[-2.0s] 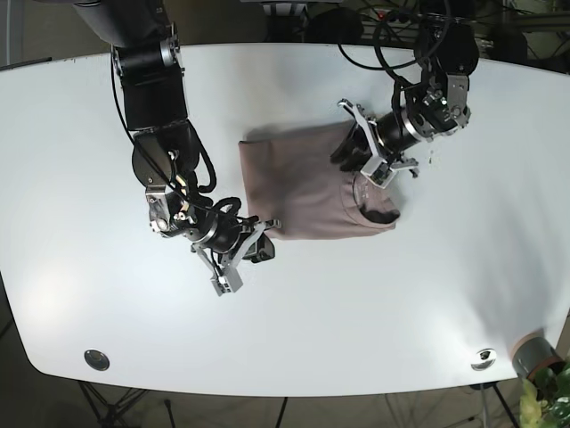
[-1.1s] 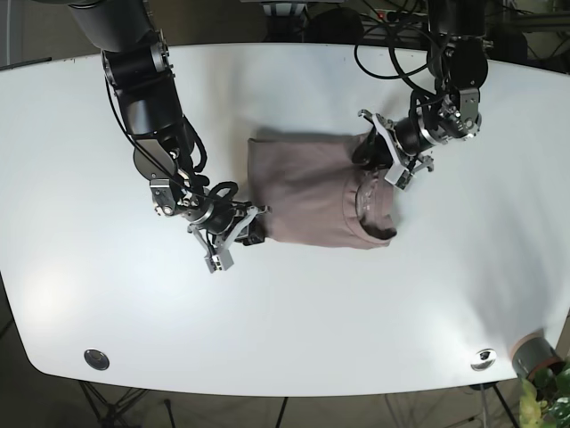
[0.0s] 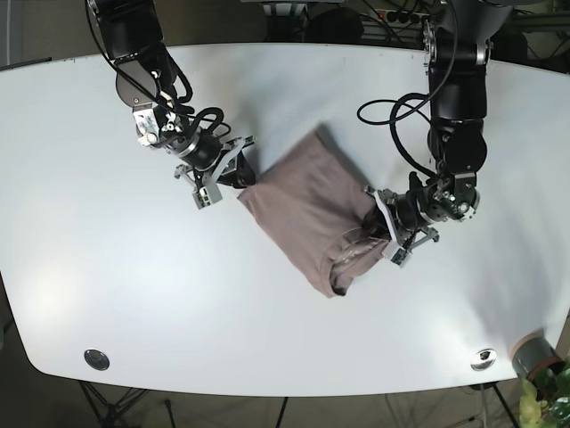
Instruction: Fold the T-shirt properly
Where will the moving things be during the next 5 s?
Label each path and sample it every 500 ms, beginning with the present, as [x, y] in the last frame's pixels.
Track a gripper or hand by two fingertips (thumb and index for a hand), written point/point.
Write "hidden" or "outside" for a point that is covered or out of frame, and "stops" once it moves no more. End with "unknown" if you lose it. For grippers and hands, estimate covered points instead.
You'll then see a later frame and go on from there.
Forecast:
folded pink T-shirt: [319, 214] [319, 214] [319, 214] [319, 217] [320, 228] [323, 224] [327, 221] [327, 221] [327, 221] [335, 233] [377, 226]
robot's left gripper: [373, 235]/[367, 230] [377, 252]/[370, 247] [377, 211]/[370, 206] [370, 223]/[364, 218] [368, 254]/[362, 250] [373, 266]/[366, 261] [376, 291]/[339, 278] [347, 293]/[301, 279] [331, 269]/[290, 254] [343, 249]/[305, 233] [377, 246]/[340, 231]
robot's right gripper: [249, 181]/[244, 183] [259, 174]/[253, 176] [237, 227]/[232, 229] [248, 218]/[242, 219] [260, 185]/[254, 186] [292, 160]/[287, 162] [274, 175]/[268, 176] [267, 181]/[261, 183] [238, 188]/[232, 189] [239, 190]/[233, 190] [238, 193]/[233, 194]

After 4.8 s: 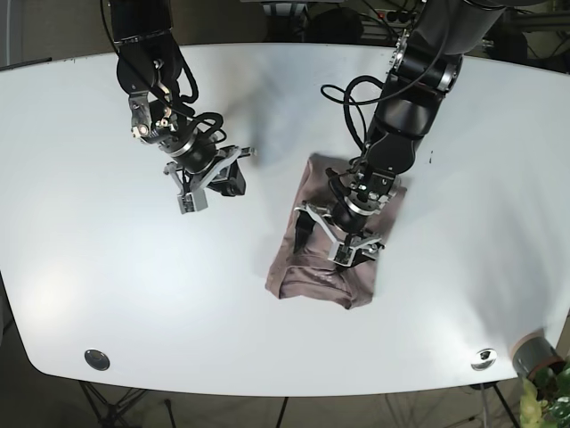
folded pink T-shirt: [337, 233] [436, 216] [526, 173] [545, 159] [563, 144] stops
gray printed T-shirt: hidden hidden hidden hidden hidden hidden [5, 392] [66, 372] [200, 261] [262, 196] [262, 196]
robot's left gripper: [347, 249]/[309, 234] [446, 228]/[410, 217] [540, 184]/[506, 177] outside/[550, 156] outside/[539, 197] [515, 236]/[477, 224] [445, 228]/[400, 211] [436, 156]/[388, 146] [457, 81]/[411, 76] [462, 97]/[416, 92] [462, 104]/[416, 99]
robot's right gripper: [239, 193]/[233, 193] [239, 198]/[234, 199] [240, 201]/[234, 202] [241, 207]/[235, 208] [238, 207]/[232, 208] [226, 226]/[220, 228] [205, 209]/[198, 212] [183, 153]/[176, 154] [192, 76]/[186, 77] [204, 91]/[197, 92] [243, 111]/[232, 115]

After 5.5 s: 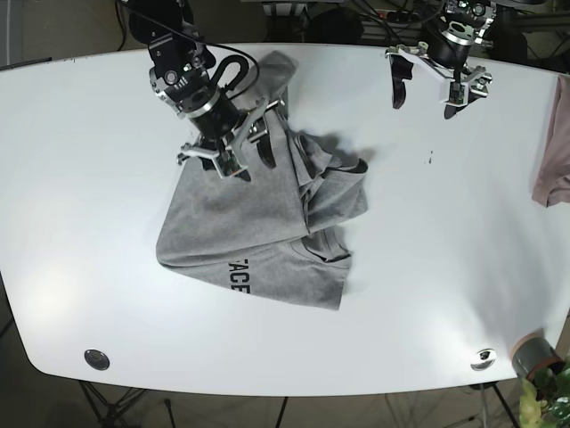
folded pink T-shirt: [559, 144] [559, 144] [559, 144] [559, 144] [559, 144] [559, 144] [559, 144] [559, 144] [559, 144] [559, 144] [541, 180]
human hand: outside outside outside outside outside outside outside outside outside [492, 308]/[504, 301] [516, 241]/[533, 233]
robot's left gripper: [447, 112]/[400, 102] [423, 180]/[376, 168] [390, 190]/[346, 177] [383, 177]/[347, 166] [366, 177]/[334, 166] [343, 157]/[320, 144] [344, 151]/[320, 136] stops
robot's right gripper: [272, 168]/[250, 179] [275, 215]/[253, 226] [273, 225]/[251, 236] [276, 240]/[254, 251] [312, 257]/[276, 272] [341, 234]/[307, 255] [339, 243]/[306, 264] [347, 240]/[314, 263] [335, 245]/[303, 270] [332, 239]/[302, 262] [318, 247]/[316, 249]

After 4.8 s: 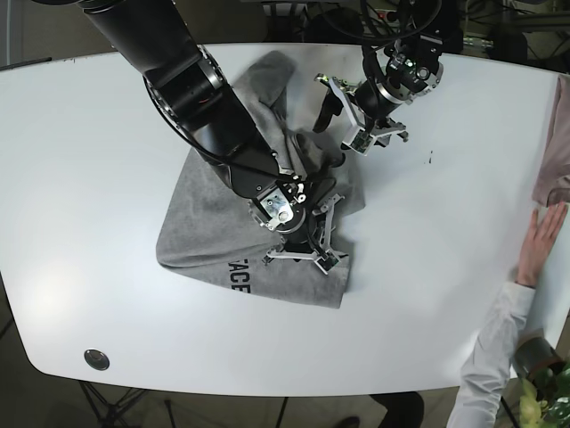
folded pink T-shirt: [559, 144] [513, 234] [466, 323] [429, 394] hidden hidden hidden hidden hidden hidden hidden
gray printed T-shirt: [262, 196] [259, 210] [257, 225] [253, 242] [246, 269] [239, 297] [233, 319] [233, 319] [229, 320] [226, 322] [231, 326]
human hand: [535, 210]/[552, 205] [488, 286]/[505, 276] [441, 361]/[457, 346] [403, 421]/[419, 403] outside outside outside outside outside outside outside
robot's left gripper: [345, 149]/[322, 134] [345, 155]/[321, 139] [363, 180]/[337, 165] [368, 184]/[341, 170] [365, 191]/[338, 177] [335, 211]/[292, 187] [280, 216]/[242, 189] [240, 208]/[206, 178] [240, 204]/[207, 175] [238, 194]/[237, 193] [318, 252]/[317, 252]
robot's right gripper: [323, 244]/[312, 252] [325, 256]/[322, 258] [282, 360]/[279, 362] outside outside outside outside outside outside outside outside

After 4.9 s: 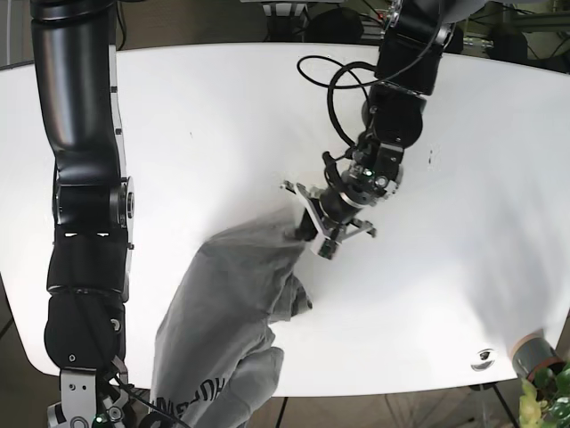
gray printed T-shirt: [226, 325] [249, 330] [289, 359] [304, 336] [307, 277] [307, 246] [307, 214] [309, 188] [316, 183] stops
robot's left gripper: [303, 236]/[302, 236] [416, 313]/[414, 313] [516, 388]/[514, 388] [530, 332]/[528, 332] [527, 269]/[526, 269] [519, 209]/[518, 209] [516, 170]/[514, 170] [522, 156]/[521, 155] [522, 156]/[521, 156] [518, 154]/[517, 154] [513, 156]/[512, 156]
robot's right gripper: outside outside outside [90, 414]/[86, 414] [99, 289]/[96, 289] [108, 202]/[105, 202] [109, 156]/[106, 156] [121, 134]/[104, 129] [167, 173]/[130, 171] [208, 205]/[176, 212] [211, 204]/[180, 210]

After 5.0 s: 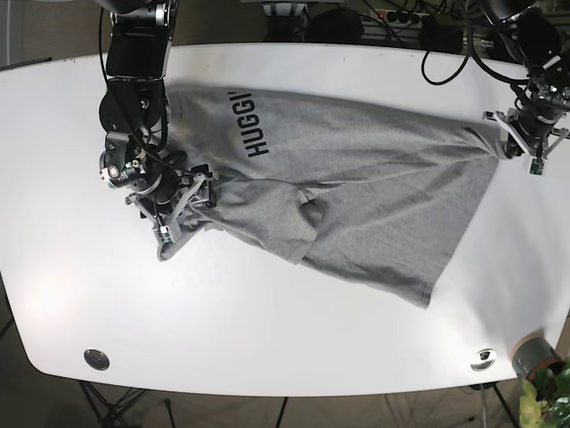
gray printed T-shirt: [316, 183] [315, 187] [313, 191] [312, 194] [294, 230] [281, 300] [280, 344] [285, 334] [295, 306] [308, 265] [321, 225]
robot's left gripper: [513, 156]/[512, 156] [513, 159]/[512, 159] [515, 165]/[514, 165] [509, 218]/[508, 217] [473, 310]/[472, 309] [480, 389]/[479, 389] outside outside/[515, 426] [485, 297]/[484, 297] [499, 207]/[498, 206] [523, 178]/[522, 178]
robot's right gripper: [211, 204]/[180, 210] [223, 195]/[193, 201] [210, 192]/[207, 193] [167, 215]/[164, 215] [137, 299]/[134, 300] [122, 391]/[119, 390] outside [85, 412]/[82, 412] [105, 274]/[102, 273] [143, 174]/[140, 174] [173, 132]/[170, 132]

